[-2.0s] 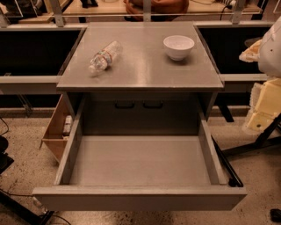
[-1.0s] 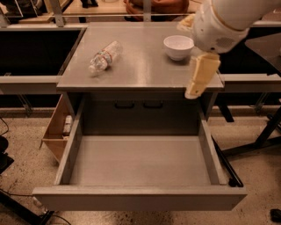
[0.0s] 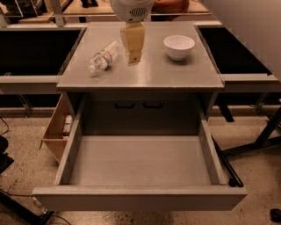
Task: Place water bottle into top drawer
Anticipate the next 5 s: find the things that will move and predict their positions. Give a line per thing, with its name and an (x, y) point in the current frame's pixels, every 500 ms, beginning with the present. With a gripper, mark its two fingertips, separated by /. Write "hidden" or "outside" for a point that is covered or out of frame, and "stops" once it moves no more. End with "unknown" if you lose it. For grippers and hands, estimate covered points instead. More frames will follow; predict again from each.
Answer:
clear plastic water bottle: (106, 57) (106, 57) (106, 57) (106, 57) (106, 57) (106, 57) (106, 57) (105, 56) (105, 56) (105, 55) (106, 46)
robot gripper with yellow fingers: (134, 63)/(127, 12) (133, 61)/(122, 13) (131, 50)/(109, 11) (131, 44)/(99, 12) (132, 51)/(92, 21) (127, 58)/(87, 31) (122, 65)/(81, 42) (115, 68)/(87, 53) (108, 64)/(93, 54) (108, 64)/(93, 54) (110, 56)/(95, 44)

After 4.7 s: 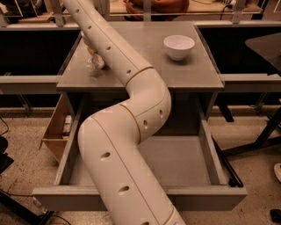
clear plastic water bottle: (105, 55) (107, 41) (110, 27) (105, 14) (80, 39) (81, 89) (82, 108) (90, 116) (111, 131) (124, 140) (128, 145)
robot gripper with yellow fingers: (108, 64)/(93, 54) (111, 52)/(97, 39) (113, 40)/(100, 23) (107, 30)/(96, 9) (77, 60)/(63, 25) (80, 107)/(67, 79) (81, 125)/(69, 99) (90, 132)/(78, 107) (112, 145)/(101, 123) (126, 154)/(116, 133) (130, 159)/(121, 138)

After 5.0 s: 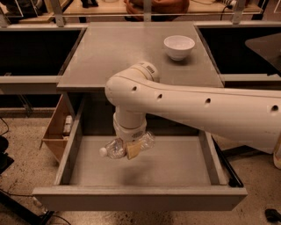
clear plastic water bottle: (128, 145) (125, 147) (120, 150) (115, 154) (113, 155) (114, 156) (117, 159) stops
robot gripper with yellow fingers: (130, 159)/(121, 138) (127, 159)/(118, 141) (123, 162)/(114, 144) (118, 166)/(109, 148) (116, 167)/(107, 149) (118, 169)/(105, 148) (125, 176)/(100, 143) (126, 174)/(99, 141) (133, 159)/(104, 124) (139, 137)/(113, 101) (141, 113)/(126, 74)

